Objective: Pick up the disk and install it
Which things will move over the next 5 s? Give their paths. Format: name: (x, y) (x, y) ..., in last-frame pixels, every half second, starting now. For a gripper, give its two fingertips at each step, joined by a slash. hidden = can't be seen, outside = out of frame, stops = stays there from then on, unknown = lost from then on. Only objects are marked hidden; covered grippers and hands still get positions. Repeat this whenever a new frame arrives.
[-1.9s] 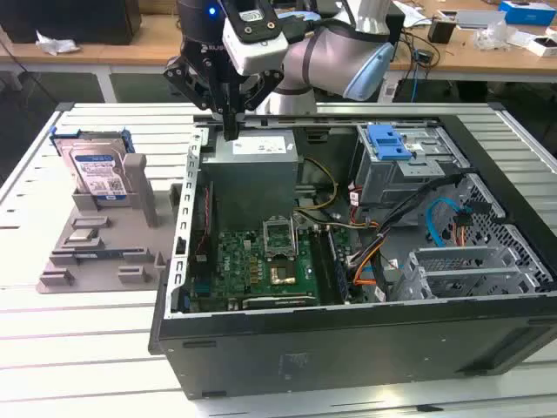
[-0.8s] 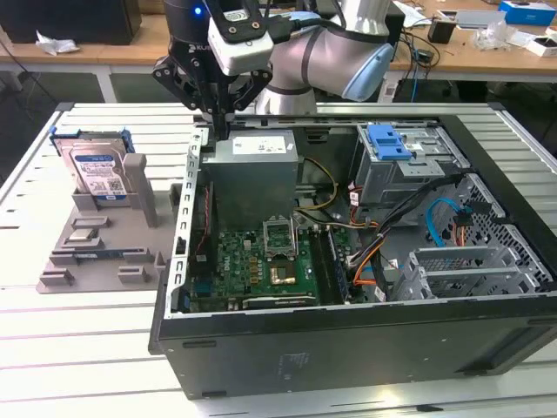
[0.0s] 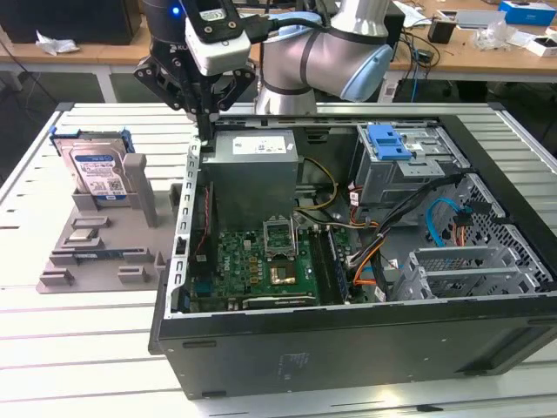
black robot gripper: (203, 139)/(209, 138) (192, 140)/(198, 139) (183, 140)/(189, 139) (175, 140)/(181, 139) (169, 140)/(175, 139) (163, 141)/(170, 140) (155, 141)/(161, 140) (149, 141)/(155, 140) (143, 141)/(149, 140) (137, 141)/(143, 140) (131, 141)/(137, 140)

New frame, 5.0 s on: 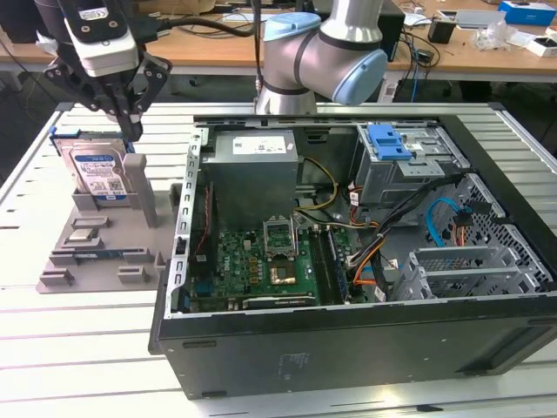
black robot gripper: (131, 141)/(137, 140) (122, 141)/(128, 140) (113, 141)/(119, 140) (101, 141)/(107, 140) (87, 141)/(94, 140) (73, 140)/(79, 139) (66, 139)/(72, 138) (60, 138)/(66, 137) (54, 137)/(60, 136) (49, 136)/(55, 135) (48, 135)/(54, 134)

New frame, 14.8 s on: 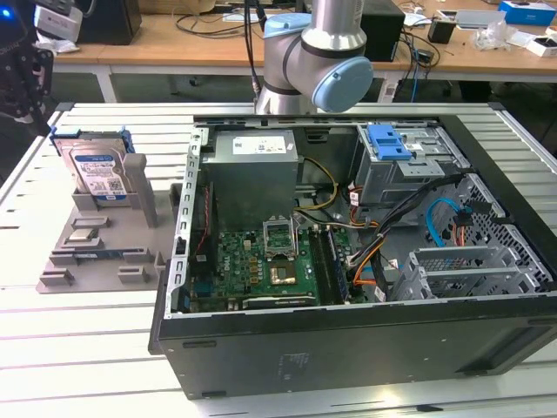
black robot gripper: (43, 135)/(47, 132) (42, 135)/(46, 132) (42, 135)/(46, 132) (41, 136)/(47, 131) (35, 140)/(50, 126) (31, 144)/(51, 122) (37, 138)/(56, 117) (44, 131)/(62, 111) (49, 129)/(66, 110) (52, 127)/(69, 108) (55, 126)/(70, 106)

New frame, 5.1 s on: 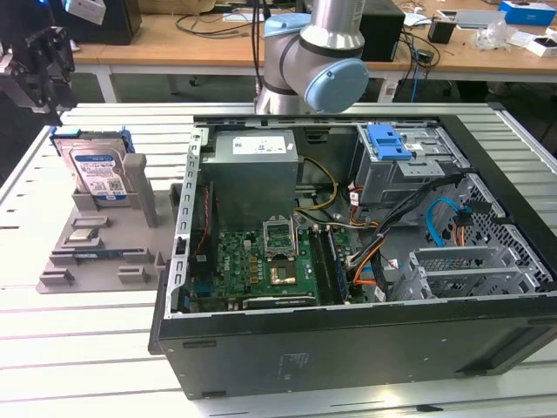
black robot gripper: (55, 125)/(71, 106) (57, 127)/(73, 108) (59, 130)/(75, 111) (61, 134)/(76, 115) (64, 139)/(77, 119) (70, 146)/(81, 127) (73, 152)/(82, 131) (75, 157)/(83, 136) (77, 162)/(85, 141) (79, 163)/(85, 145) (80, 161)/(84, 149)

